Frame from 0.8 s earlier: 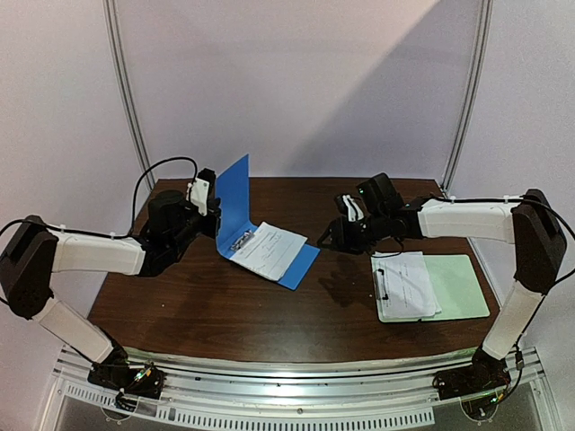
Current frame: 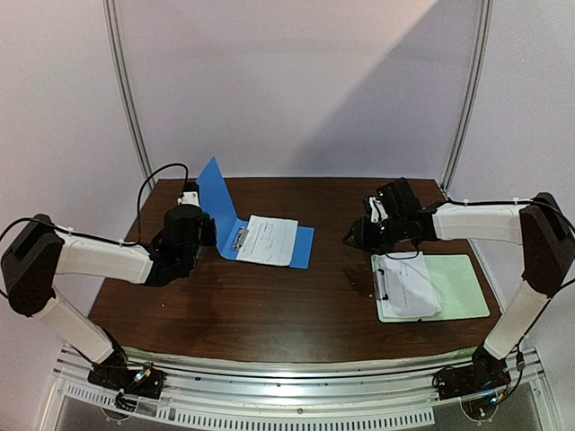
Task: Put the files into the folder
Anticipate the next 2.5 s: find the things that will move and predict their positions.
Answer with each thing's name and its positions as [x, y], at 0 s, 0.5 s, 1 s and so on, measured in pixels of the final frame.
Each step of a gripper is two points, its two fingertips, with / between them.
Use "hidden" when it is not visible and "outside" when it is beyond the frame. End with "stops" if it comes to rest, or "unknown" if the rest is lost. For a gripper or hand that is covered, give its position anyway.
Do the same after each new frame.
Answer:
robot's left gripper: [196, 215]/[206, 215] [195, 204]/[224, 207] [171, 181]/[208, 181] [140, 193]/[178, 189] [120, 215]/[159, 213] [116, 224]/[154, 221]
robot's right gripper: [343, 241]/[357, 246] [347, 232]/[364, 239] [348, 220]/[374, 230] [378, 236]/[405, 244] [390, 243]/[417, 250] [386, 244]/[414, 249]

